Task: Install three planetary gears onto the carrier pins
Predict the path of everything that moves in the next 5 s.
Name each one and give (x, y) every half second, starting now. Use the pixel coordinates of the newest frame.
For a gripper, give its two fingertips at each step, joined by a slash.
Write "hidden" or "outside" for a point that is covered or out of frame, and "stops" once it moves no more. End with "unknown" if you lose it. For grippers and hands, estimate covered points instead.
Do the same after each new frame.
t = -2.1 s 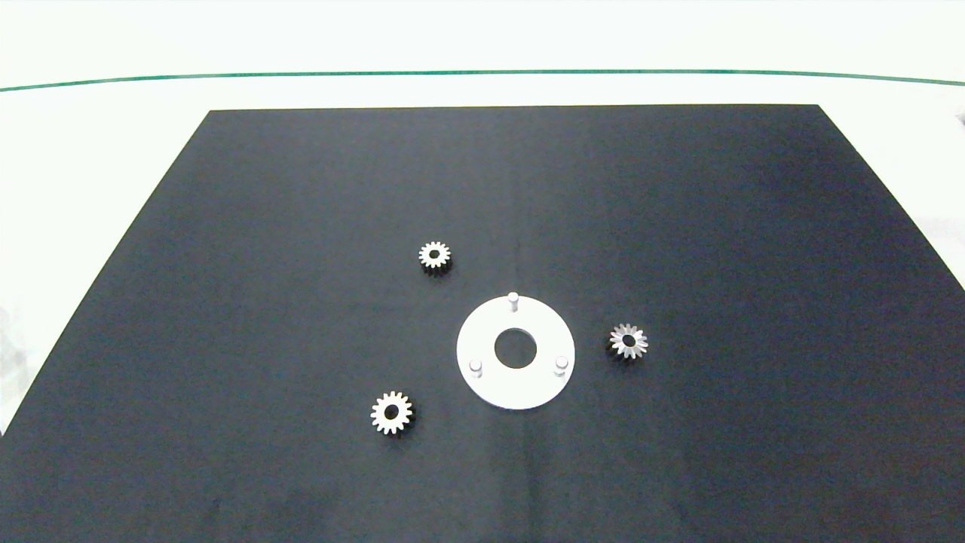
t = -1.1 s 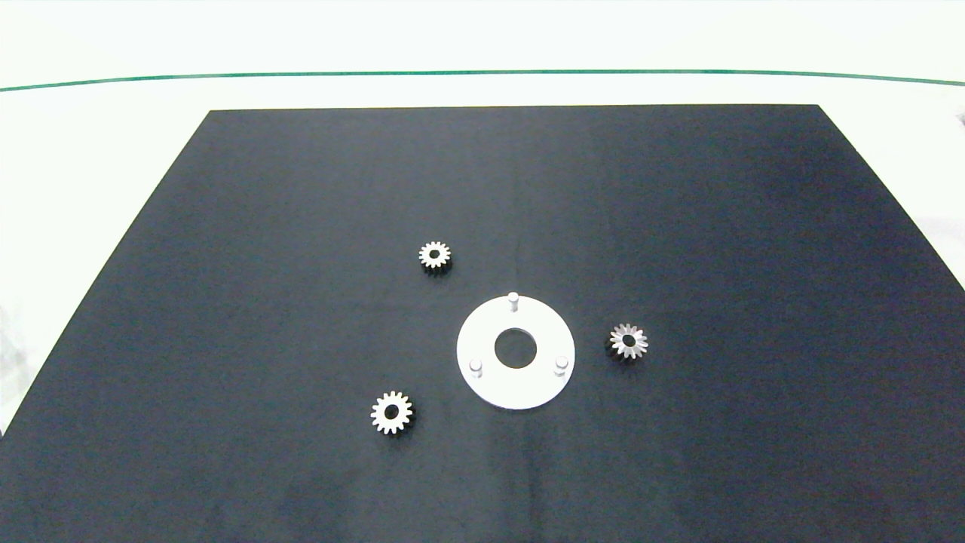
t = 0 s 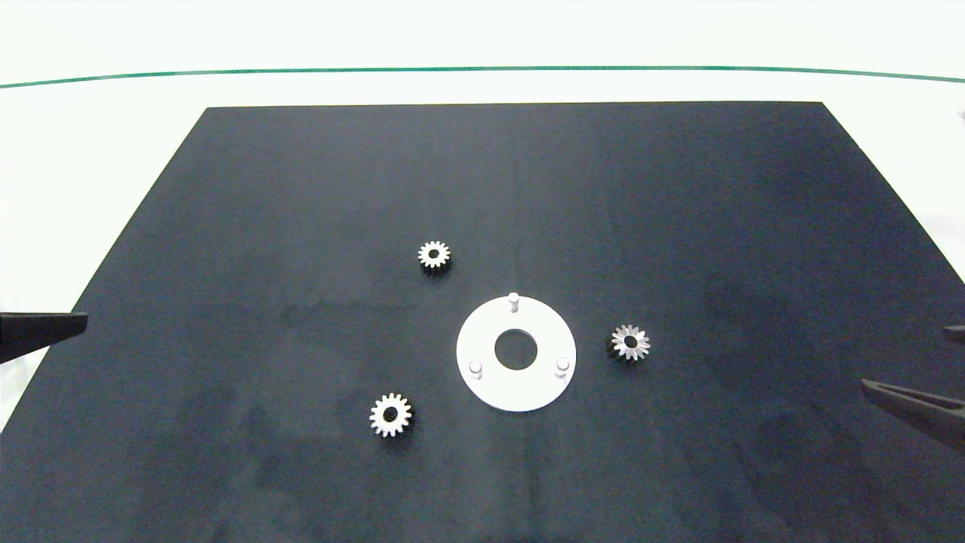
robot's left gripper: outside/(77, 317) outside/(89, 323) outside/(83, 323) outside/(79, 323) outside/(75, 321) outside/(60, 315) outside/(57, 314) stops
robot's right gripper: (857, 373)/(940, 322) (719, 326)/(781, 277) (649, 340)/(701, 289) (619, 353)/(668, 303) (615, 359)/(662, 308) (615, 355)/(655, 313) (612, 352)/(643, 318) (616, 350)/(639, 324) (618, 349)/(635, 330) (619, 348)/(629, 337) (623, 348)/(627, 345)

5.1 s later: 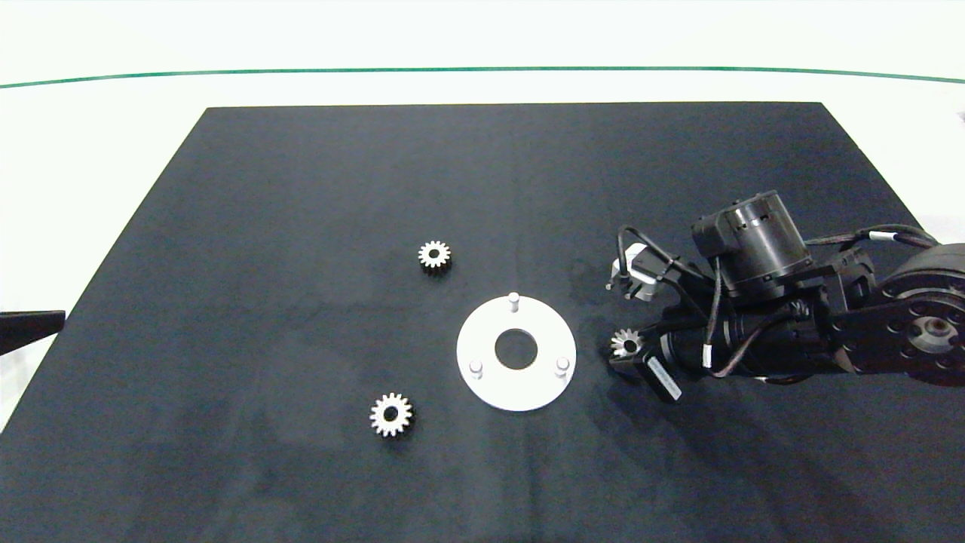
small metal gear: (626, 344) (638, 332) (651, 320) (641, 319) (628, 320) (614, 322) (603, 327) (587, 334) (574, 343) (572, 351) (566, 351)
robot's left gripper: outside/(50, 314) outside/(44, 313) outside/(41, 321) outside/(39, 321) outside/(39, 321) outside/(39, 321) outside/(38, 321) outside/(37, 319) outside/(29, 318) stops
robot's right gripper: (625, 348)/(626, 347) (639, 333)/(639, 333) (650, 317)/(650, 317) (645, 306)/(645, 306) (625, 313)/(625, 313) (609, 318)/(609, 318) (603, 321)/(603, 321) (579, 335)/(579, 335) (571, 341)/(571, 341) (570, 349)/(570, 349) (562, 348)/(562, 348)

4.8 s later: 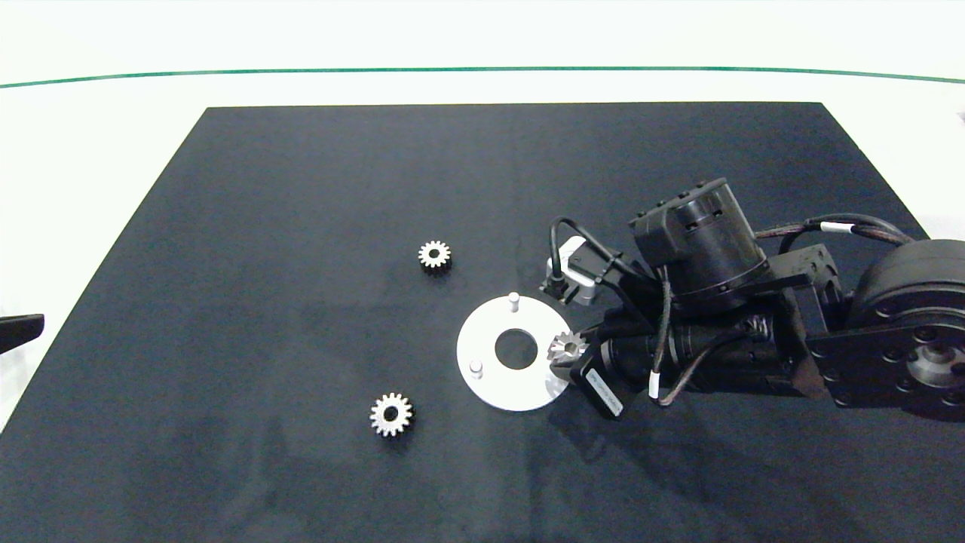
small metal gear: (567, 350) (564, 352) (559, 353) (559, 355) (559, 357) (559, 357) (559, 360) (558, 367) stops
robot's left gripper: outside/(28, 318) outside/(27, 317) outside/(23, 317) outside/(22, 318) outside/(23, 318) outside/(25, 319) outside/(28, 321) outside/(31, 322) outside/(44, 356) outside/(26, 458) (9, 420)/(107, 498)
robot's right gripper: (564, 348)/(564, 348) (562, 349)/(562, 349) (557, 348)/(557, 348) (557, 349)/(557, 349) (559, 354)/(559, 354) (559, 354)/(559, 354) (530, 389)/(583, 325) (541, 378)/(596, 313) (614, 356)/(679, 286) (717, 357)/(791, 287) (736, 342)/(814, 273)

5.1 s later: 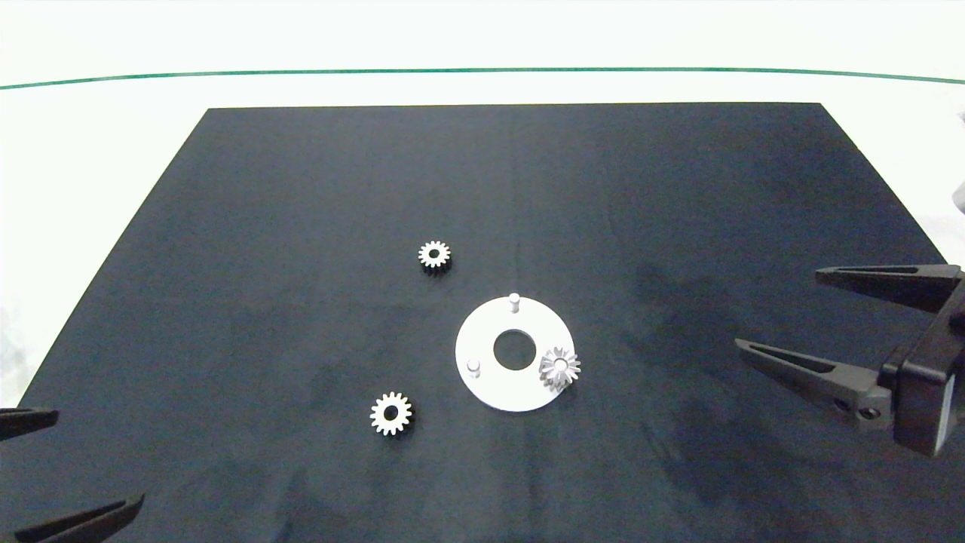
robot's left gripper: (57, 408)/(146, 489) (245, 376)/(317, 458) (293, 361)/(364, 434) (313, 358)/(382, 427) (352, 376)/(422, 443) (376, 381)/(442, 449) (371, 373)/(434, 437) (365, 379)/(428, 442) (366, 382)/(428, 445) (369, 386)/(423, 441) (371, 387)/(417, 431)
robot's right gripper: (741, 339)/(819, 270) (763, 337)/(841, 267) (767, 347)/(843, 274) (764, 360)/(839, 283) (765, 364)/(840, 285) (769, 361)/(845, 282) (774, 362)/(849, 282) (776, 362)/(851, 282) (775, 366)/(849, 285) (779, 364)/(853, 283) (785, 362)/(860, 280)

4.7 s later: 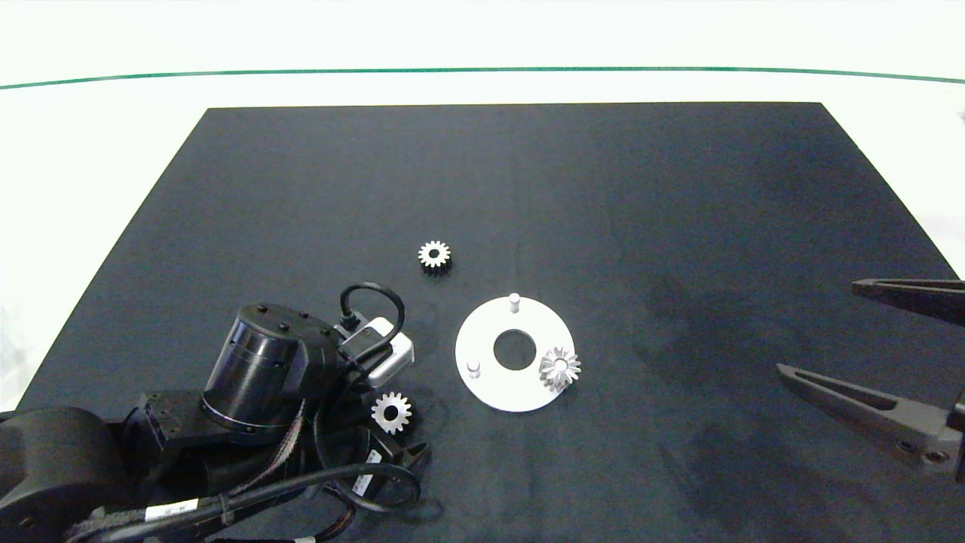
small metal gear: (392, 415) (392, 415) (392, 415) (391, 414) (399, 393) (434, 366) (465, 355) (475, 356) (479, 357) (481, 359) (480, 365)
robot's left gripper: (369, 387)/(418, 436) (373, 390)/(414, 430) (379, 393)/(410, 424) (382, 401)/(404, 423) (391, 382)/(403, 393) (422, 361)/(433, 372) (462, 343)/(473, 354) (467, 349)/(477, 360) (472, 347)/(483, 358) (469, 348)/(479, 359) (467, 354)/(477, 365)
robot's right gripper: (782, 363)/(856, 282) (788, 362)/(862, 280) (796, 360)/(869, 276) (802, 359)/(876, 274) (802, 359)/(875, 274) (804, 358)/(878, 273) (815, 358)/(886, 269) stops

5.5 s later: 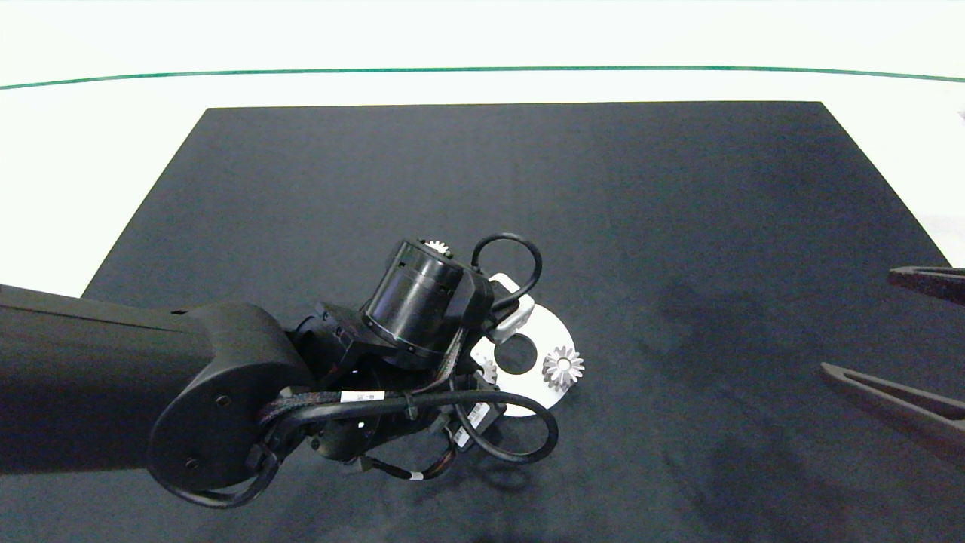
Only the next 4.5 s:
robot's left gripper: (471, 363)/(481, 374) (444, 331)/(507, 398) (442, 326)/(506, 392) (424, 252)/(502, 293) (443, 228)/(517, 259) (439, 227)/(508, 255) (412, 224)/(479, 250) (401, 225)/(466, 251) (392, 235)/(456, 261) (397, 245)/(452, 268)
robot's right gripper: (824, 363)/(892, 270) (822, 371)/(887, 274) (826, 370)/(891, 272) (822, 373)/(887, 275) (825, 372)/(890, 274) (835, 368)/(900, 269) (844, 367)/(909, 267) stops

